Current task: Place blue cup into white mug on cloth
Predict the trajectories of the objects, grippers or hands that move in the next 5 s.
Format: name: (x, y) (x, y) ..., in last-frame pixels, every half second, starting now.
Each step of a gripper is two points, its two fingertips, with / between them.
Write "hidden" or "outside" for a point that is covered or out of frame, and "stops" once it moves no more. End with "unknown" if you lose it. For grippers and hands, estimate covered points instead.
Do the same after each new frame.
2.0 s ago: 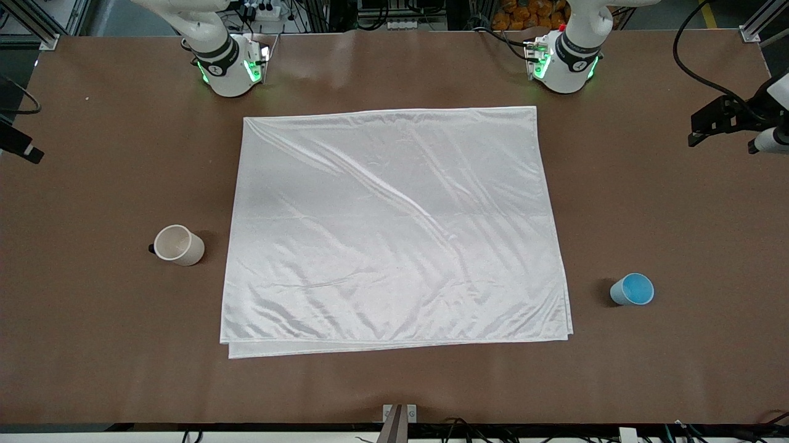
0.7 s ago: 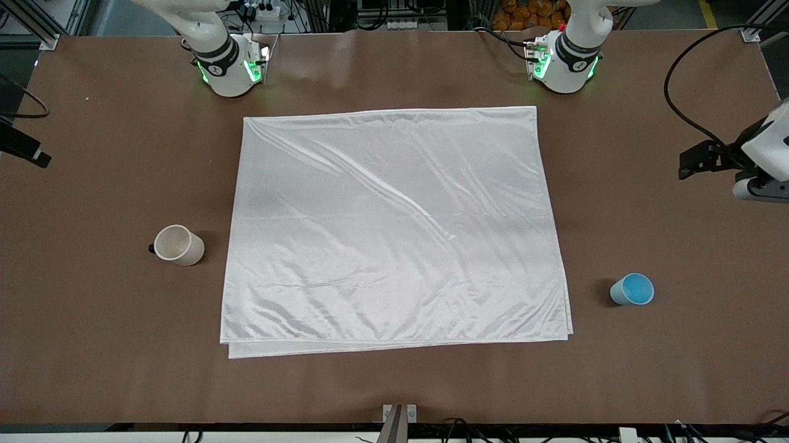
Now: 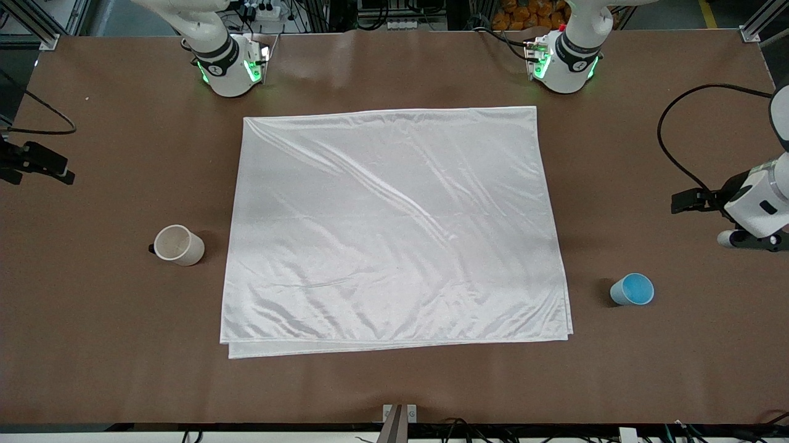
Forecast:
robot's left gripper: (674, 210)/(721, 212) (667, 232)/(711, 234) (662, 251)/(704, 252) (648, 269)/(688, 270) (646, 279)/(684, 280) (643, 285)/(681, 285) (643, 288)/(671, 289) (652, 290)/(655, 290) (655, 294)/(657, 294) (659, 286)/(661, 286) (654, 282)/(656, 282)
robot's right gripper: (23, 180)/(71, 180) (38, 197)/(85, 188) (67, 219)/(109, 202) (88, 232)/(123, 208) (106, 251)/(132, 222) (122, 264)/(138, 232) (130, 270)/(140, 239) (141, 272)/(148, 242) (152, 267)/(157, 238) (161, 259)/(162, 246) (161, 257)/(162, 251)

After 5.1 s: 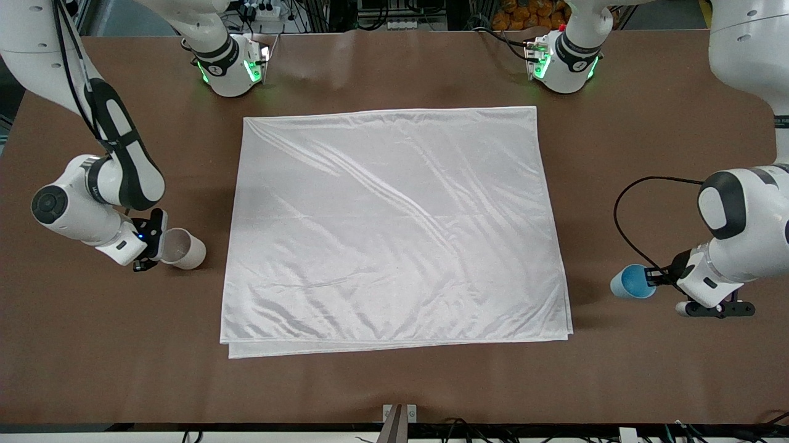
white mug: (181, 249) (201, 245) (242, 242) (282, 237) (315, 228) (347, 219) (366, 216) (376, 217) (386, 218) stops
blue cup: (634, 282) (595, 284) (562, 279) (544, 277) (517, 266) (490, 254) (469, 244) (452, 235) (435, 226) (424, 220) (411, 215)
robot's left gripper: (651, 283)/(653, 283) (612, 284)/(614, 283) (576, 278)/(578, 277) (558, 274)/(560, 274) (529, 266)/(531, 265) (502, 250)/(504, 249) (483, 240)/(485, 239) (466, 232)/(467, 231) (450, 222)/(452, 221) (438, 214)/(440, 214) (430, 212)/(431, 212)
robot's right gripper: (162, 258)/(162, 251) (181, 258)/(182, 252) (221, 258)/(220, 252) (261, 252)/(261, 246) (299, 238)/(300, 232) (325, 227)/(325, 221) (347, 221)/(348, 216) (359, 225)/(360, 219) (362, 228)/(363, 215) (354, 232)/(357, 205) (322, 238)/(329, 206)

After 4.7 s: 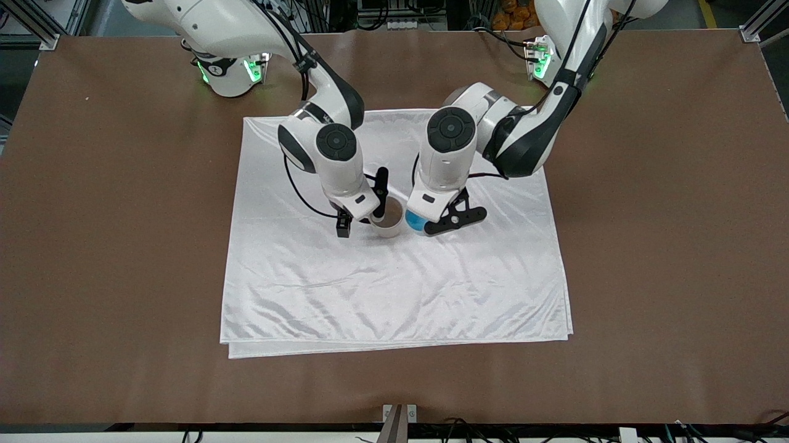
blue cup: (419, 218) (405, 213) (392, 208) (385, 206) (382, 208) (382, 212) stops
robot's left gripper: (435, 213)/(437, 213) (422, 210)/(424, 209) (408, 203)/(410, 203) (400, 201)/(402, 200) (396, 200)/(398, 200) (395, 204)/(397, 204) (395, 207)/(397, 206) (394, 210)/(399, 208) (383, 215)/(411, 205) (406, 240)/(439, 227) (474, 273)/(508, 259)
robot's right gripper: (346, 232)/(350, 201) (302, 243)/(312, 210) (239, 240)/(260, 206) (179, 233)/(211, 202) (122, 222)/(163, 196) (81, 195)/(129, 176) (52, 179)/(101, 169) (54, 168)/(101, 168) (57, 164)/(104, 169) (47, 162)/(95, 167) (49, 163)/(97, 168)

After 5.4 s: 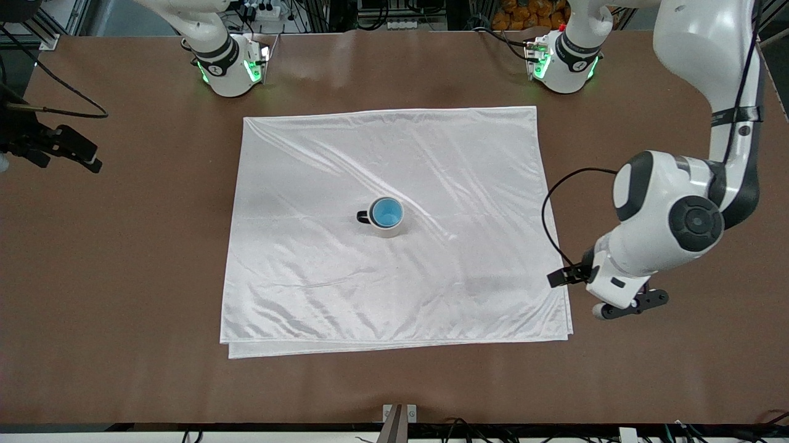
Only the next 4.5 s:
robot's left gripper: (554, 283)/(591, 272) (600, 282)/(639, 274) (641, 250)/(686, 245) (680, 184)/(731, 180) (697, 142)/(752, 141) (698, 131)/(756, 134) (692, 121)/(748, 124) stops
robot's right gripper: (49, 163)/(97, 168) (48, 164)/(95, 169) (44, 171)/(92, 176) (40, 173)/(88, 178) stops

